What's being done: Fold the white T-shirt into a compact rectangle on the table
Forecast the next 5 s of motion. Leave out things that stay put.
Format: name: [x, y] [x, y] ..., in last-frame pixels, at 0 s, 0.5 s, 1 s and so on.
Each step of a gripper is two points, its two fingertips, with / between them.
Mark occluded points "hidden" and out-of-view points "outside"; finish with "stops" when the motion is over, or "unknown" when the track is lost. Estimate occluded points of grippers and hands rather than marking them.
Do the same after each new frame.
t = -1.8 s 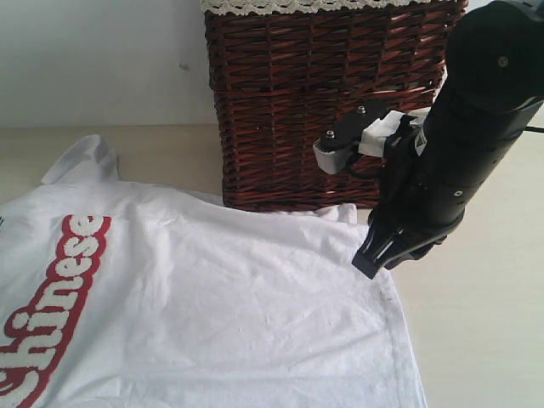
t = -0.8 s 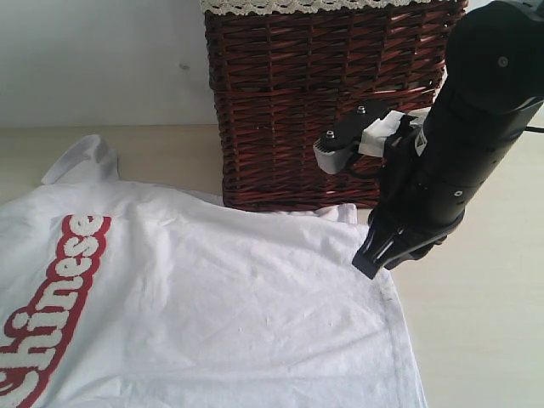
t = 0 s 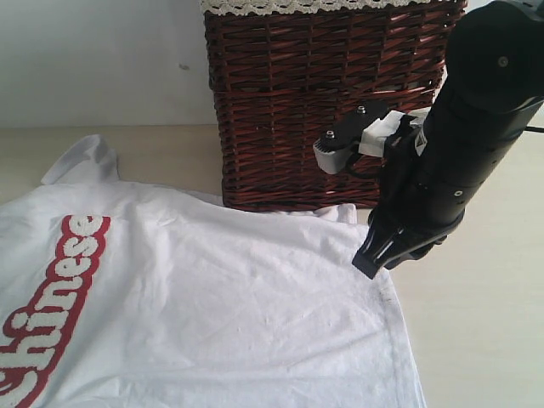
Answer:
white T-shirt with red lettering: [182, 310] [176, 310] [174, 310] [174, 310] [174, 310] [174, 310] [174, 310] [174, 309] [174, 309] [174, 309] [200, 275]
robot's right gripper: [378, 265]/[392, 248] [374, 270]/[396, 243] [362, 306]/[376, 248] [384, 361]/[381, 307] [374, 340]/[372, 288] [377, 351]/[376, 305] [378, 328]/[378, 324] [379, 324]/[379, 321] [379, 325]/[379, 322] [379, 325]/[379, 322] [380, 312]/[380, 308]

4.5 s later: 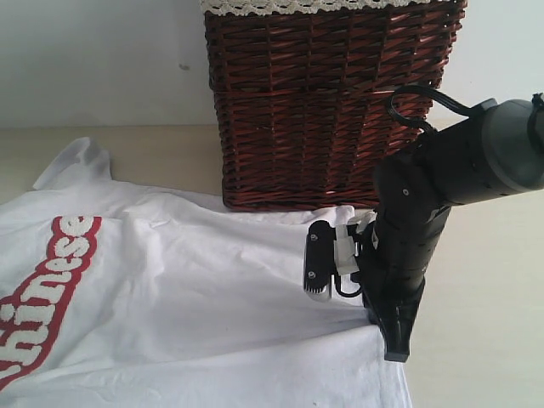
white T-shirt with red lettering: [174, 309] [200, 275] [225, 242] [251, 208] [245, 139] [234, 186] [222, 249] [232, 303] [190, 273] [185, 275] [185, 275]
robot's left gripper: outside outside outside outside outside outside outside outside outside outside [72, 254]/[75, 256]
robot's right gripper: [379, 325]/[379, 322] [380, 312]/[380, 308] [440, 236]/[440, 232] outside outside outside outside [530, 206]/[534, 202] [410, 183]/[416, 177] [421, 147]/[458, 112] [411, 180]/[412, 180]

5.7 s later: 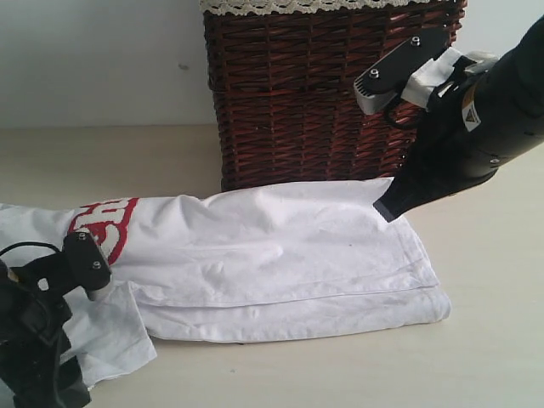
white T-shirt with red lettering: [185, 275] [187, 280] [204, 312] [204, 312] [204, 311] [204, 309] [206, 311] stops
robot's left gripper: [70, 350]/[88, 403] [46, 382]/[49, 391] outside [47, 334]/[80, 398] [87, 311]/[125, 366] [87, 312]/[126, 366] [88, 313]/[127, 367] [89, 310]/[127, 366] [89, 311]/[126, 367] [89, 315]/[125, 371] [89, 315]/[125, 372]
robot's right gripper: [413, 182]/[413, 182] [411, 182]/[411, 181] [403, 187]/[403, 186] [372, 285]/[382, 263] [379, 307]/[378, 268] [384, 308]/[383, 278] [383, 252]/[383, 251] [427, 310]/[426, 308] [419, 248]/[439, 203] [385, 232]/[415, 218] [396, 237]/[410, 232]

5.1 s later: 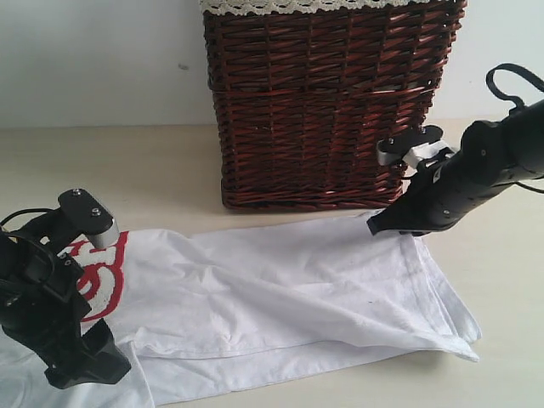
white T-shirt with red lettering: [208, 312] [208, 312] [208, 312] [208, 312] [208, 312] [211, 312] [228, 306] [245, 299] [258, 298] [252, 315] [246, 333]
robot's left gripper: [89, 315]/[125, 372] [88, 318]/[125, 374] [88, 321]/[124, 378] [88, 322]/[124, 378] [88, 322]/[124, 378] [86, 337]/[119, 396] [110, 398]/outside outside outside outside [108, 379]/[120, 403]
robot's right gripper: [398, 231]/[408, 227] [397, 209]/[414, 203] [392, 232]/[413, 225] [383, 239]/[404, 231] [380, 238]/[406, 227] [403, 243]/[404, 243] [462, 238]/[463, 237] [454, 166]/[469, 165] [461, 135]/[477, 133] [457, 137]/[474, 135] [445, 222]/[446, 222]

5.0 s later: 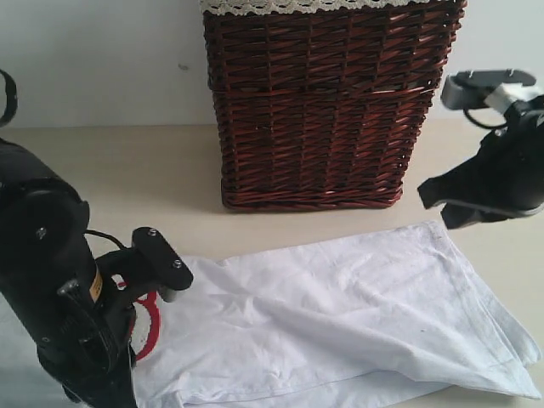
white T-shirt with red lettering: [246, 333] [246, 329] [242, 322] [240, 318] [240, 317] [240, 317] [240, 317] [248, 316] [252, 316] stops
robot's left gripper: [108, 379]/[120, 403] [44, 384]/[45, 384] outside [172, 356]/[172, 356] outside outside outside outside outside outside outside
robot's right gripper: [445, 222]/[446, 222] [416, 269]/[416, 269] [424, 241]/[425, 241] [431, 232]/[431, 232] [408, 251]/[425, 235] outside/[464, 357] [457, 374]/[467, 327] [488, 318]/[489, 311] [483, 301]/[484, 283] [481, 291]/[483, 273] [479, 292]/[482, 273]

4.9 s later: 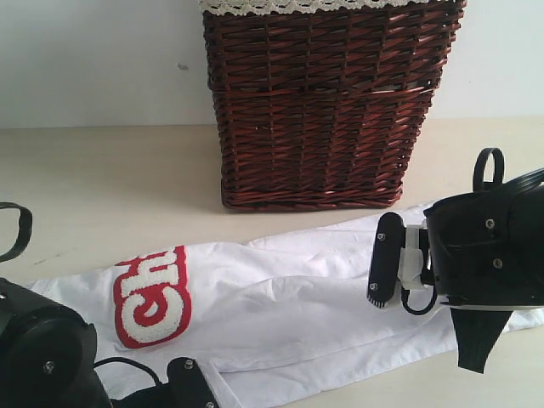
white T-shirt with red lettering: [253, 316] [253, 316] [253, 316] [253, 324] [253, 337] [252, 350] [252, 351] [252, 352] [248, 340] [244, 331] [243, 330]
robot's left gripper: outside outside outside outside outside outside outside outside outside [39, 307]/[42, 307] [102, 297]/[104, 297]
robot's right gripper: [480, 291]/[482, 273] [477, 292]/[480, 274] [477, 292]/[480, 274] [477, 292]/[480, 274] [475, 289]/[478, 271] [475, 288]/[478, 270] [465, 254]/[471, 237] [420, 248]/[421, 248] [431, 285]/[431, 285] [431, 276]/[431, 276] [392, 227]/[393, 227]

